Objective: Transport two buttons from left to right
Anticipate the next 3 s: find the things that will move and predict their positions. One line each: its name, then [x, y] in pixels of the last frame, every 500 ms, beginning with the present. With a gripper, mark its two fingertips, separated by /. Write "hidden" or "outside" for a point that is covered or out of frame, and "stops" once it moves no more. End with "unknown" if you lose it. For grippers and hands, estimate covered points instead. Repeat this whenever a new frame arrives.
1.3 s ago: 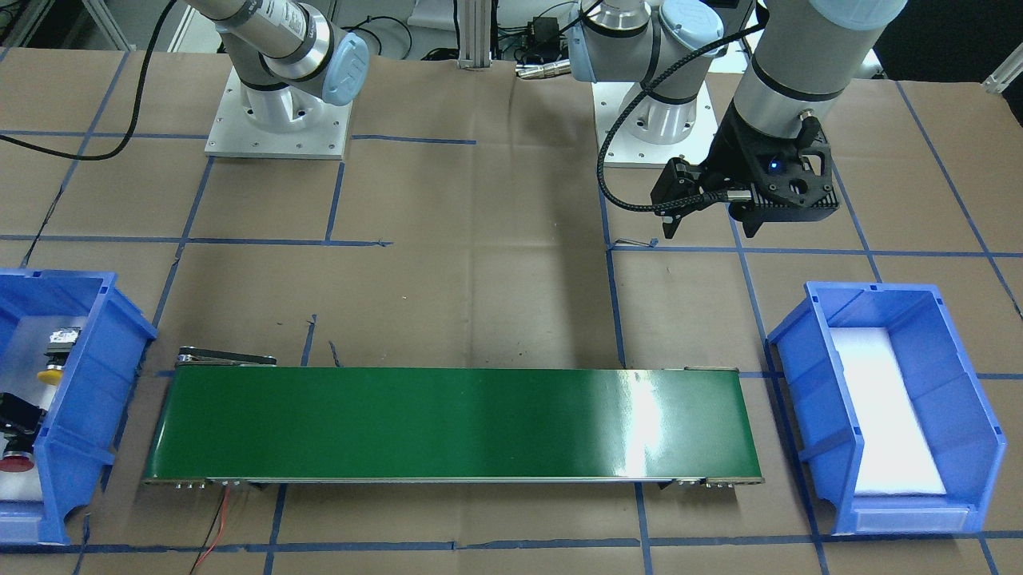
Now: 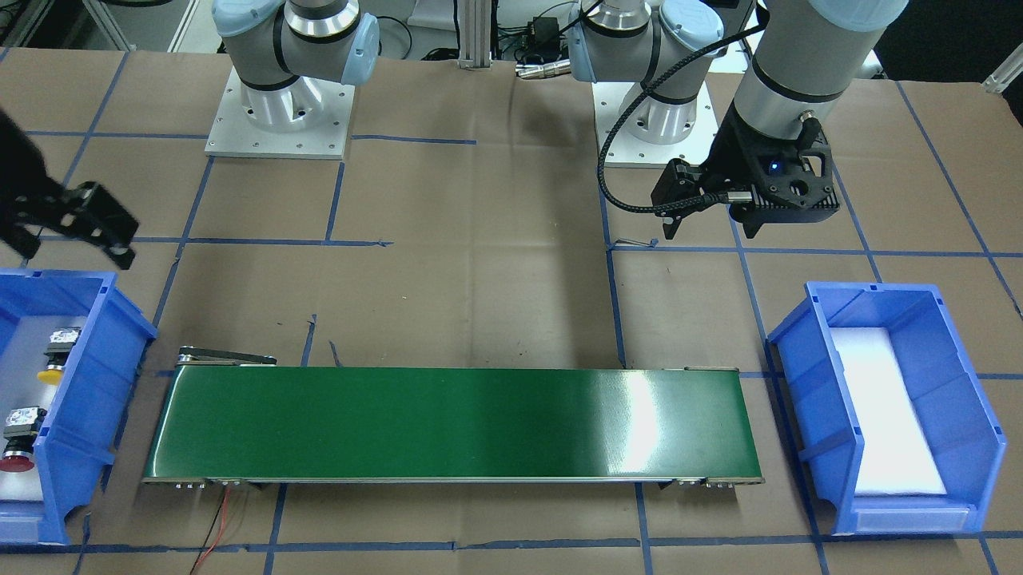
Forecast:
robot's right gripper: [135, 260]/[47, 250] [308, 192]/[224, 185] [320, 195]/[240, 187] [320, 198]/[239, 192] [335, 188]/[254, 187] [330, 182]/[249, 181] [324, 182]/[243, 180]

